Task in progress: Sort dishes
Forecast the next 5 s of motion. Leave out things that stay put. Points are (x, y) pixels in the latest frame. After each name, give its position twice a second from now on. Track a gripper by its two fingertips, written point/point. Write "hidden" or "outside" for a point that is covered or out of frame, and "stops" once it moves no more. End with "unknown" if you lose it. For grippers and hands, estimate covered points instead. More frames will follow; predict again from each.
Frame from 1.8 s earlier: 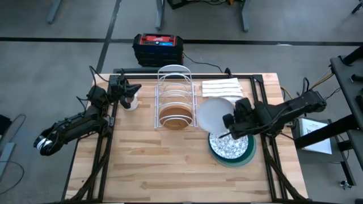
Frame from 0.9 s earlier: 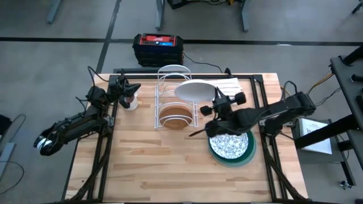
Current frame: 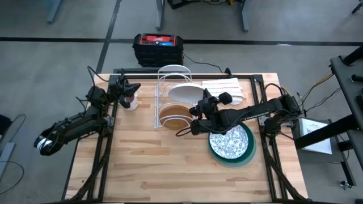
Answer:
light gray plate: (188, 93) (187, 93) (184, 94) (181, 95) (178, 97) (176, 98) (175, 99) (174, 101) (174, 102) (174, 104) (174, 106)
robot's right gripper: (206, 89)/(206, 89) (205, 89)/(205, 89) (200, 89)/(200, 89) (195, 88)/(195, 88) (192, 88)/(192, 88) (188, 88)/(188, 88) (187, 90)/(187, 90) (186, 91)/(186, 91) (185, 93)/(185, 93) (186, 95)/(186, 95) (187, 97)/(187, 97)

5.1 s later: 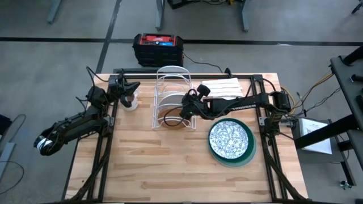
robot's left gripper: (140, 83)/(140, 83) (140, 83)/(140, 83) (140, 83)/(140, 83) (140, 83)/(140, 83) (140, 83)/(140, 83) (140, 83)/(140, 83) (140, 83)/(140, 83) (140, 83)/(140, 83) (140, 83)/(140, 83) (141, 96)/(141, 96) (146, 112)/(146, 112)
robot's right gripper: (187, 97)/(187, 97) (189, 97)/(189, 97) (188, 99)/(189, 97) (191, 101)/(194, 97) (196, 103)/(199, 99) (199, 102)/(199, 102) (192, 101)/(192, 101) (188, 99)/(188, 99) (196, 97)/(196, 97) (227, 120)/(227, 120) (240, 134)/(243, 133)

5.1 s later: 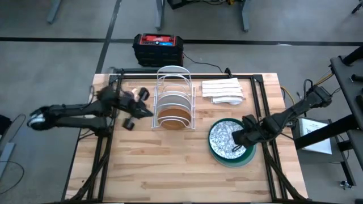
blue patterned plate: (229, 140) (229, 140) (229, 140) (229, 140) (229, 140) (225, 140) (222, 139) (219, 139) (219, 140) (222, 141) (222, 141)
dark green plate: (231, 141) (231, 141) (231, 141) (231, 141) (231, 141) (227, 140) (224, 140) (222, 139) (219, 139) stops
pale green plate: (233, 144) (233, 144) (233, 144) (232, 144) (232, 143) (229, 143) (226, 142) (224, 141) (222, 140) stops
robot's left gripper: (154, 115)/(154, 115) (193, 128)/(193, 128) (204, 133)/(204, 133) (209, 142)/(209, 142) (210, 141)/(210, 141) (211, 143)/(211, 143) (211, 145)/(211, 145) (214, 144)/(214, 144) (216, 144)/(216, 144) (217, 140)/(217, 140) (214, 124)/(212, 128)
robot's right gripper: (241, 136)/(244, 135) (243, 142)/(247, 141) (246, 145)/(250, 144) (245, 148)/(251, 147) (243, 147)/(249, 146) (237, 143)/(242, 142) (233, 140)/(236, 140) (231, 136)/(232, 136) (231, 135)/(231, 135) (236, 133)/(236, 133) (234, 134)/(234, 134)

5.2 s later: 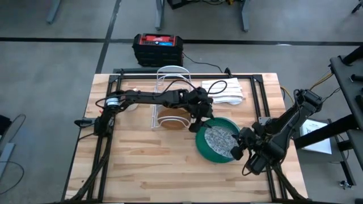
blue patterned plate: (221, 142) (219, 142) (217, 140) (220, 139) (224, 139) (228, 137) (218, 120) (206, 102) (193, 88) (182, 83) (179, 83)
robot's left gripper: (214, 120)/(211, 127) (213, 127)/(210, 132) (211, 127)/(211, 128) (216, 127)/(216, 127) (219, 127)/(218, 129) (207, 119)/(203, 126) (184, 109)/(180, 115) (158, 86)/(157, 95) (142, 79)/(141, 88) (134, 76)/(134, 85) (130, 77)/(130, 85)
robot's right gripper: (234, 134)/(234, 134) (230, 135)/(230, 135) (230, 136)/(231, 134) (233, 140)/(238, 137) (233, 139)/(234, 138) (236, 136)/(237, 136) (233, 117)/(233, 117) (217, 99)/(217, 98) (201, 82)/(201, 81) (190, 78)/(190, 77) (189, 80)/(189, 79)

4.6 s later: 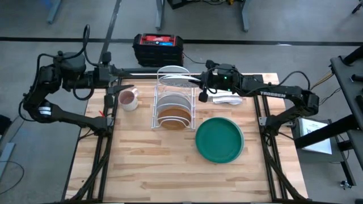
blue patterned plate: (180, 82) (179, 83) (176, 88) (176, 89) (175, 93) (175, 94) (175, 94) (175, 95) (173, 94) (174, 93) (175, 92)
robot's left gripper: (133, 77)/(133, 85) (129, 77)/(130, 85) (130, 77)/(130, 85) (131, 78)/(131, 86) (132, 78)/(132, 86) (136, 82)/(136, 90) (136, 82)/(136, 90) (136, 82)/(136, 90) (136, 82)/(136, 90) (137, 84)/(137, 92) (139, 86)/(140, 94)
robot's right gripper: (190, 79)/(190, 78) (188, 81)/(188, 80) (185, 86)/(185, 85) (185, 87)/(185, 87) (184, 91)/(184, 90) (184, 91)/(185, 90) (184, 92)/(184, 91) (184, 93)/(184, 91) (183, 91)/(183, 88) (188, 88)/(190, 84) (200, 86)/(202, 82)

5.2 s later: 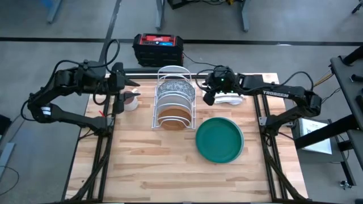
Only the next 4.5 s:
robot's left gripper: (139, 86)/(140, 94) (139, 86)/(140, 94) (139, 87)/(139, 94) (142, 91)/(143, 98) (151, 95)/(151, 99) (153, 86)/(153, 86) (154, 89)/(154, 89) (156, 89)/(156, 89) (153, 88)/(153, 88) (149, 91)/(149, 91)
robot's right gripper: (201, 88)/(202, 85) (193, 89)/(193, 89) (189, 89)/(189, 88) (199, 86)/(199, 86) (200, 93)/(200, 92) (200, 95)/(200, 95) (202, 98)/(202, 97) (202, 98)/(202, 98) (202, 98)/(202, 98) (213, 104)/(213, 103)

